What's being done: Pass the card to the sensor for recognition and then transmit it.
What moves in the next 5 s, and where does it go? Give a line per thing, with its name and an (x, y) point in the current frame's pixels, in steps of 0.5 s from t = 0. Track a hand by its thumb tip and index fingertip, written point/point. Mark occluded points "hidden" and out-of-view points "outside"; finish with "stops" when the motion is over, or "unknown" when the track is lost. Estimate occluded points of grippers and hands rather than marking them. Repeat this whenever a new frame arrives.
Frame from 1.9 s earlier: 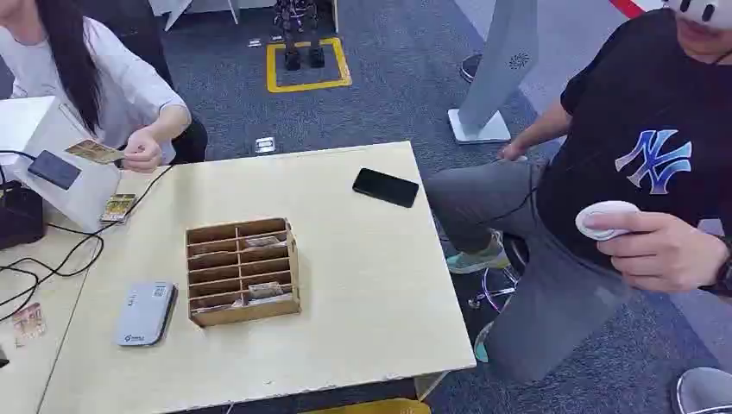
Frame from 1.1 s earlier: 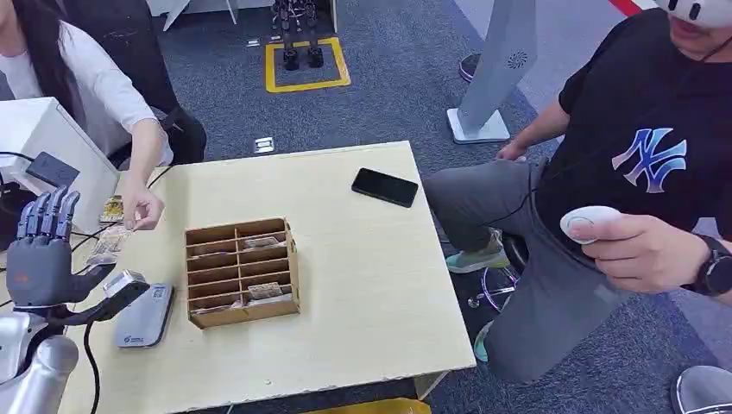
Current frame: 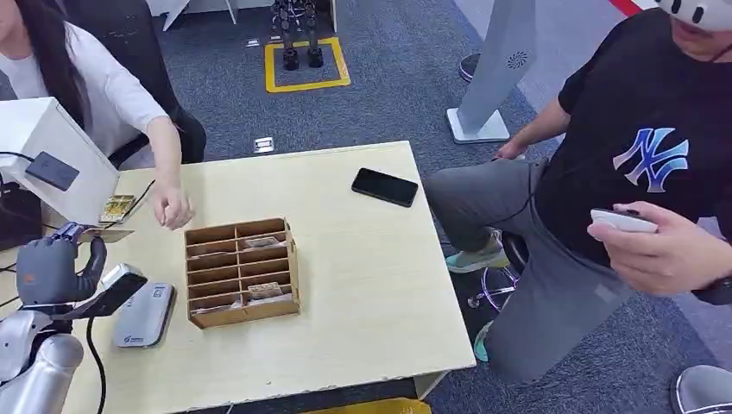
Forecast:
gold picture card: (104, 236) (118, 246) (109, 278) (99, 310) (92, 320) (95, 309) (105, 285) (110, 288) (121, 295) (127, 300) (132, 304)
wooden card organizer: (242, 272) (249, 273) (254, 276) stops
brown picture card: (216, 306) (223, 306) (228, 309) (233, 312) stops
white VR controller: (635, 229) (642, 261) (652, 265) (662, 270) (637, 265) (618, 271) (604, 284) (610, 274) (615, 259) (605, 262) (593, 270)
robot hand: (97, 239)/(94, 230) (110, 249)/(101, 241) (101, 282)/(91, 273) (91, 315)/(82, 305) (83, 324)/(74, 315) (87, 314)/(77, 305) (98, 291)/(87, 282) (105, 293)/(94, 288) (116, 300)/(105, 294) (122, 304)/(111, 296) (126, 307)/(115, 298)
woman's right hand (as seen in image): (160, 220)/(167, 224) (190, 229)/(199, 232) (197, 234)/(206, 237) (204, 240)/(214, 242) (204, 239)/(212, 238) (207, 237)/(215, 238) (211, 236)/(220, 240) (212, 236)/(221, 240) (212, 236)/(221, 240) (207, 231)/(218, 237) (202, 226)/(216, 234)
operator's right hand (as seen in image): (615, 206)/(589, 229) (627, 238)/(594, 264) (638, 243)/(604, 269) (650, 248)/(614, 273) (624, 242)/(590, 268) (605, 249)/(573, 275) (589, 264)/(562, 291) (595, 253)/(567, 278) (601, 238)/(568, 262) (590, 241)/(560, 265) (574, 249)/(550, 274)

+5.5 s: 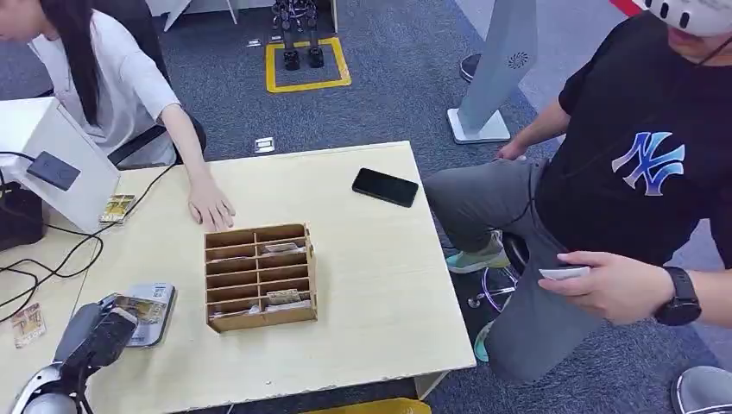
gold picture card: (137, 309) (136, 305) (133, 305) (136, 299) (125, 288) (73, 254) (53, 219) (71, 214) stops
white VR controller: (580, 278) (582, 287) (583, 285) (603, 285) (610, 277) (573, 246) (545, 225) (546, 226) (557, 232) (566, 240) (560, 239)
dark smartphone: hidden (34, 91) (25, 93) hidden hidden hidden hidden hidden (11, 90) stops
robot hand: (129, 311)/(119, 300) (127, 308)/(118, 297) (124, 309)/(113, 297) (129, 304)/(117, 294) (119, 294)/(106, 287) (69, 262)/(54, 257) (48, 228)/(32, 222) (66, 222)/(48, 217) stops
woman's right hand (as seen in image): (197, 221)/(213, 230) (193, 223)/(213, 230) (197, 224)/(213, 231) (199, 223)/(213, 230) (199, 222)/(213, 230) (161, 211)/(173, 222) (101, 196)/(110, 210) (98, 200)/(105, 208) (105, 201)/(105, 209) (106, 198)/(101, 207) (106, 194)/(102, 204)
woman's left hand (as seen in image): outside (23, 87)/(25, 96) (16, 81)/(14, 96) (14, 86)/(15, 99) (13, 90)/(16, 101) outside outside outside (4, 73)/(6, 90) (8, 73)/(10, 91) (7, 77)/(11, 92)
operator's right hand (as seen in image): (559, 256)/(540, 282) (559, 266)/(543, 295) (560, 265)/(546, 294) (587, 264)/(562, 295) (596, 254)/(568, 286) (559, 220)/(536, 245) (539, 199)/(510, 219) (534, 201)/(509, 222) (536, 206)/(519, 229) (544, 215)/(528, 239) (539, 215)/(523, 238)

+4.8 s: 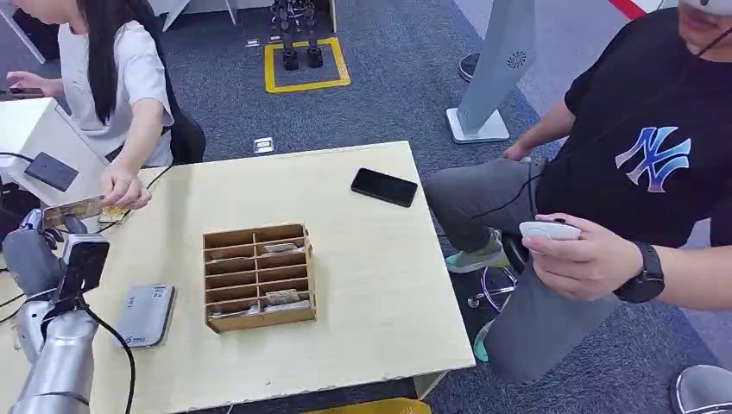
gold picture card: (73, 212) (74, 212) (75, 212) (107, 196) (107, 199) (112, 211) stops
white VR controller: (560, 240) (560, 237) (560, 233) (604, 226) (673, 218) (665, 208) (657, 201) (627, 196) (616, 199) (607, 201) (603, 203)
dark smartphone: (14, 93) (14, 95) (14, 97) (16, 98) (19, 96) (21, 88) (25, 87) (32, 96) hidden hidden hidden
robot hand: (69, 218)/(48, 214) (72, 221)/(49, 213) (75, 224)/(50, 212) (108, 229)/(19, 190) (112, 234)/(24, 194) (143, 286)/(80, 237) (215, 409)/(208, 358) (243, 412)/(240, 372) (267, 411)/(278, 364) (286, 399)/(301, 347) (293, 373)/(297, 316)
woman's right hand (as seen in image): (106, 194)/(102, 204) (106, 194)/(103, 205) (106, 194)/(104, 206) (128, 184)/(124, 190) (116, 178)/(107, 184) (112, 196)/(108, 203) (116, 197)/(115, 206) (117, 197)/(116, 206) outside outside outside
woman's left hand (as seen in image): (7, 75)/(11, 91) (7, 78)/(11, 93) (7, 81)/(11, 95) (10, 83)/(14, 97) (10, 80)/(15, 94) (7, 75)/(10, 92) (12, 81)/(15, 93) (19, 89)/(25, 98) outside outside outside
operator's right hand (as seen in image): (539, 216)/(523, 240) (539, 212)/(523, 235) (540, 208)/(523, 230) (592, 203)/(567, 216) (669, 201)/(639, 204) (663, 193)/(632, 195) (654, 186)/(624, 189) (627, 181)/(597, 186) (616, 185)/(585, 190) (607, 187)/(576, 193) (603, 189)/(572, 197)

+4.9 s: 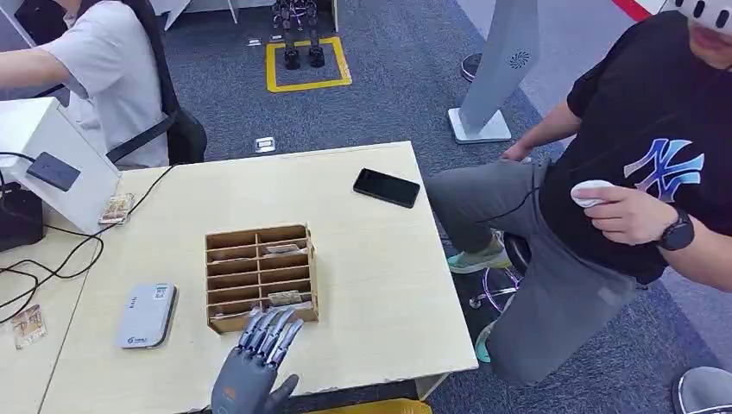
wooden card organizer: (262, 278) (262, 278) (262, 278) (262, 278) (262, 278) (262, 278) (261, 280) (252, 288) (238, 285) (229, 280) (228, 280)
brown picture card: (233, 312) (233, 312) (233, 312) (233, 312) (233, 312) (233, 312) (232, 314) (215, 318) (143, 280) (65, 232) hidden
white VR controller: (604, 200) (599, 215) (596, 231) (595, 240) (596, 241) (595, 243) (598, 245) (606, 247) hidden hidden (634, 183)
robot hand: (295, 377)/(301, 321) (287, 353)/(282, 295) (272, 345)/(263, 287) (255, 342)/(242, 284) (243, 339)/(228, 283) (242, 336)/(231, 294) (238, 333)/(233, 306) (215, 323)/(215, 314) (137, 282)/(134, 272) (57, 234)/(50, 223) outside
woman's right hand (as seen in image): outside outside outside outside outside outside outside (126, 182)/(128, 191) (164, 209)/(176, 221) (124, 171)/(125, 163) (73, 146)/(62, 122)
operator's right hand (as seen in image): (604, 186)/(573, 193) (598, 201)/(568, 210) (594, 215)/(566, 228) (592, 222)/(565, 238) (592, 222)/(566, 240) (592, 225)/(565, 242) (593, 226)/(568, 245) (598, 226)/(576, 245) outside outside (643, 160)/(603, 178)

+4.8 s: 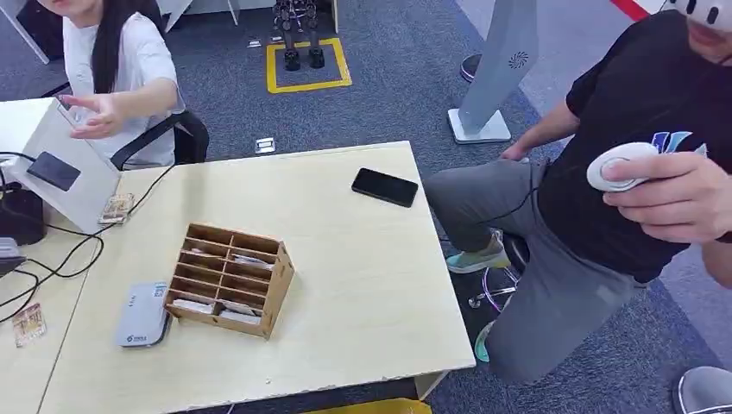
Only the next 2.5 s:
brown picture card: hidden (55, 166) (66, 175) (84, 190) (102, 205) (113, 212)
white VR controller: (635, 176) (632, 193) hidden hidden hidden (671, 391)
woman's right hand (as seen in image): (73, 135)/(60, 97) (72, 163)/(66, 158) (90, 185)/(91, 192) (123, 202)/(128, 207) (155, 220)/(166, 223) (183, 243)/(196, 238)
operator's right hand (as seen in image): (644, 153)/(604, 172) (641, 171)/(601, 187) outside outside outside (667, 389)/(677, 412)

